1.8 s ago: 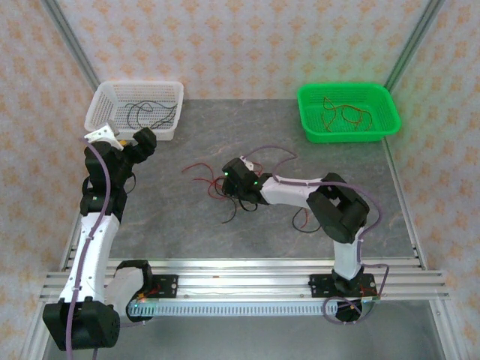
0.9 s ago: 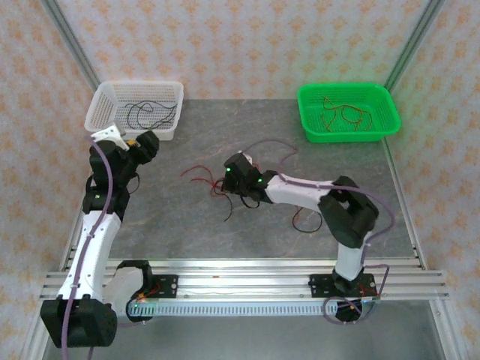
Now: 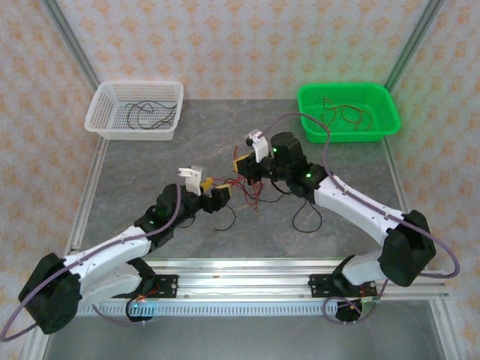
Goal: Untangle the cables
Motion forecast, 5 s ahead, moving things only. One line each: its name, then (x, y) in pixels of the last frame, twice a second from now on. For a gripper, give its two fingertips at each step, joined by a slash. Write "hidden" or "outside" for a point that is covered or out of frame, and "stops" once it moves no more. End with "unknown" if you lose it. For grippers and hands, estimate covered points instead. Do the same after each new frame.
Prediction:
red cable: (246, 177) (248, 174) (263, 152) (282, 124) (324, 80) (339, 84) (338, 103) (334, 111) stops
red cable: (232, 188) (234, 190) (234, 197) (234, 207) stops
black cable: (232, 201) (234, 202) (238, 208) (243, 214) stops
robot's left gripper: (212, 180)/(229, 185) (226, 167)/(244, 173) (230, 180)/(246, 184) (221, 178)/(238, 180) (204, 155)/(227, 156) (179, 162)/(203, 163) (170, 166)/(193, 163) (175, 169)/(196, 167) (190, 184)/(207, 182) (207, 216)/(221, 215) (214, 213)/(224, 212)
robot's right gripper: (235, 163)/(235, 163) (238, 163)/(238, 163) (247, 155)/(247, 155) (286, 104)/(286, 104) (331, 65)/(331, 65) (345, 64)/(345, 64) (347, 95)/(347, 95) (349, 98)/(362, 107) (340, 112)/(356, 118) (294, 164)/(311, 166) (294, 178)/(309, 181)

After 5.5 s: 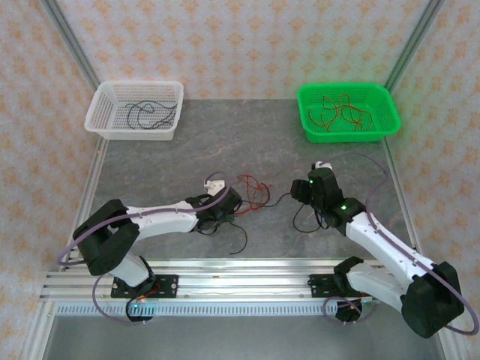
red cable: (253, 191) (253, 191) (253, 191) (249, 190) (245, 189) stops
black cable: (243, 214) (242, 214) (242, 203) (240, 191) (237, 175) (235, 151) (201, 122) (171, 113) (155, 110) (152, 112) (152, 114)
robot's left gripper: (218, 208)/(228, 207) (220, 211)/(223, 211) (228, 194)/(228, 194) (229, 176)/(229, 176) (232, 171)/(232, 171) (226, 136)/(226, 136) (186, 103)/(186, 103) (150, 85)/(150, 85) (132, 81)/(132, 81) (133, 92)/(133, 92) (137, 111)/(145, 105)
robot's right gripper: (297, 185)/(311, 187) (297, 189)/(311, 192) (289, 190)/(301, 193) (266, 188)/(276, 193) (247, 182)/(255, 189) (243, 185)/(250, 191) (245, 186)/(252, 192) (254, 179)/(263, 182) (266, 180)/(277, 183) (269, 186)/(279, 190) (263, 182)/(275, 184)

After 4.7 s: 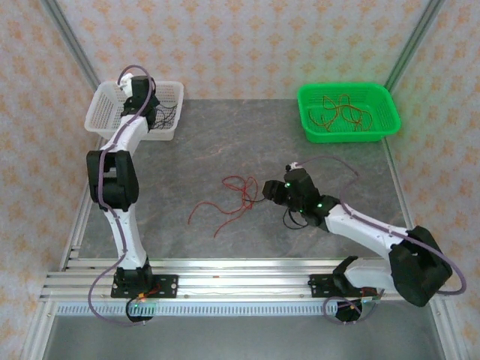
red cable: (241, 188) (241, 188) (241, 188) (241, 188) (241, 188) (241, 188) (238, 188) (236, 187) (231, 174) (234, 162) (239, 163)
red cable: (225, 209) (225, 209) (225, 209) (225, 209) (225, 209) (225, 209) (222, 209) (220, 208) (213, 201) (216, 198) (217, 198)
robot's left gripper: (136, 98)/(136, 98) (137, 112)/(151, 102) (125, 88)/(145, 75) (143, 116)/(164, 105) (146, 146)/(167, 135) (148, 149)/(168, 139) (148, 149)/(168, 139) (147, 149)/(167, 139) (162, 163)/(180, 155) (210, 181)/(229, 185) (214, 166)/(234, 174)
robot's right gripper: (266, 187)/(277, 190) (264, 182)/(275, 185) (270, 185)/(282, 188) (243, 201)/(254, 201) (234, 196)/(243, 196) (238, 199)/(245, 198) (236, 197)/(241, 197) (239, 197)/(239, 197) (233, 179)/(233, 179) (244, 162)/(244, 162) (247, 163)/(247, 163)

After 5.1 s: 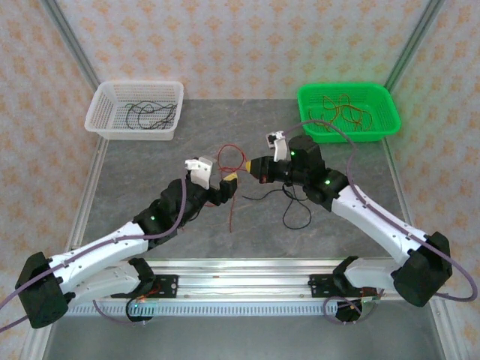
red cable: (240, 164) (242, 163) (250, 159) (263, 148) (314, 131) (337, 112) (338, 109) (334, 113) stops
robot's left gripper: (213, 164)/(234, 173) (230, 157)/(249, 170) (239, 151)/(239, 152) (215, 162)/(216, 163) (203, 168)/(214, 176) (201, 171)/(212, 177) (199, 178)/(210, 181) (203, 185)/(215, 186) (201, 184)/(214, 184) (207, 189)/(220, 187) (214, 187)/(227, 185)
robot's right gripper: (248, 165)/(248, 165) (248, 166)/(248, 166) (261, 164)/(261, 164) (292, 151)/(292, 151) (327, 125)/(327, 125) (354, 94)/(354, 94) (350, 93)/(350, 93) (349, 111)/(349, 111) (345, 106)/(354, 112) (344, 114)/(355, 121) (311, 157)/(321, 161)

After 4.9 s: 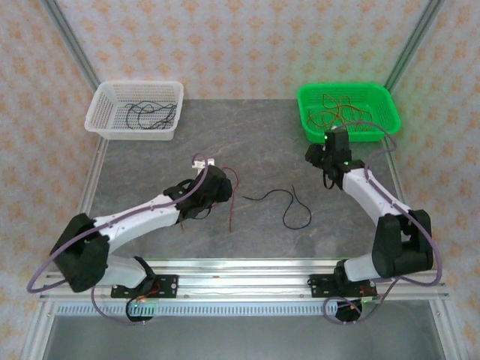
red cable: (217, 198) (217, 198) (218, 196) (226, 161) (233, 141) (236, 144) (239, 145) (266, 110) (297, 81) (329, 83) (333, 94)
robot's left gripper: (214, 186)/(226, 185) (220, 188)/(231, 187) (221, 188)/(224, 188) (227, 139)/(227, 139) (237, 135)/(237, 135) (241, 138)/(241, 138) (239, 137)/(239, 137) (219, 139)/(232, 142) (209, 150)/(224, 152) (207, 157)/(221, 158) (202, 156)/(216, 157)
robot's right gripper: (312, 152)/(323, 156) (304, 168)/(314, 172) (286, 177)/(296, 180) (277, 182)/(285, 185) (265, 171)/(273, 169) (253, 153)/(261, 148) (255, 136)/(258, 135) (266, 116)/(266, 116) (308, 73)/(308, 73) (339, 71)/(339, 71) (341, 83)/(341, 83)

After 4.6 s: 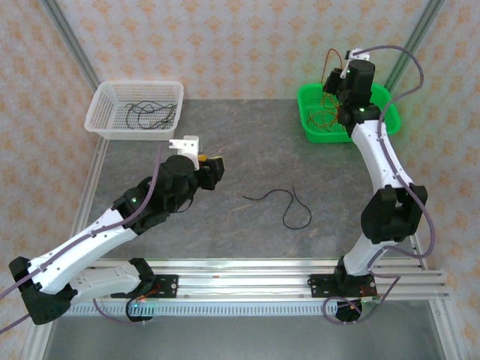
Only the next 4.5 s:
red cable: (330, 84) (333, 97) (337, 113) (340, 117) stops
black cable: (287, 206) (287, 206) (287, 206) (287, 206) (287, 206) (287, 206) (287, 206) (285, 201) (282, 194) (281, 189)
robot's left gripper: (205, 157)/(219, 158) (203, 157)/(217, 157) (213, 162)/(226, 163) (236, 176)/(249, 179) (268, 196)/(281, 201) (287, 203)/(299, 211) (282, 198)/(291, 205) (286, 201)/(292, 206) (290, 203)/(290, 204) (282, 165)/(282, 165)
robot's right gripper: (339, 72)/(339, 72) (340, 89)/(340, 89) (358, 106)/(358, 106) (360, 114)/(366, 119) (373, 100)/(381, 107) (358, 141)/(367, 147) (357, 144)/(366, 150) (357, 144)/(366, 150) (360, 142)/(369, 148) (354, 145)/(363, 151)

